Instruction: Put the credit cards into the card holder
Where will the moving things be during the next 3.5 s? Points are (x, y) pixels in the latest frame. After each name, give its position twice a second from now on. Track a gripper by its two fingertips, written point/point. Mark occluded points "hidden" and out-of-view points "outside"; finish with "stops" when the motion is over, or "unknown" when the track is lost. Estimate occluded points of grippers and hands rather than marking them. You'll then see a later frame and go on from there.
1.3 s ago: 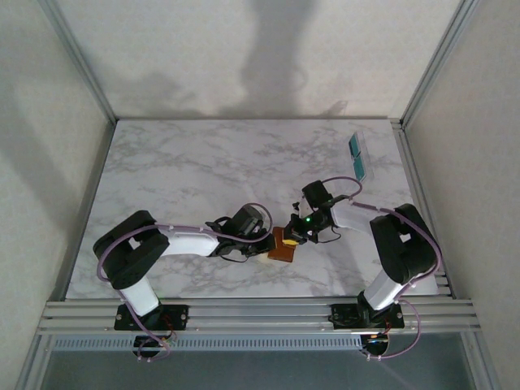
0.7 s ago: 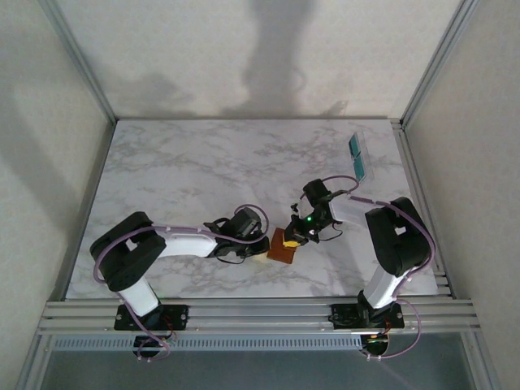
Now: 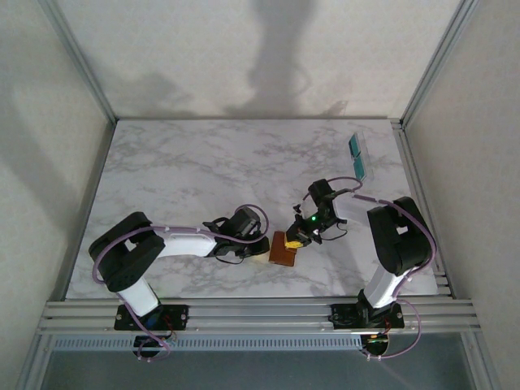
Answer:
brown leather card holder: (284, 249) (281, 245) (275, 250) (270, 253) stops
robot's left gripper: (263, 248)/(267, 247) (252, 239)/(257, 237) (206, 219)/(217, 212) (173, 199)/(198, 183) (150, 196)/(180, 190) (136, 191)/(165, 184) (139, 187)/(167, 182) (139, 187)/(167, 182)
robot's right gripper: (286, 245)/(286, 245) (283, 241)/(283, 241) (267, 241)/(275, 241) (313, 208)/(343, 205) (343, 216)/(373, 217) (338, 193)/(365, 193) (337, 189)/(364, 190) (337, 188)/(364, 189)

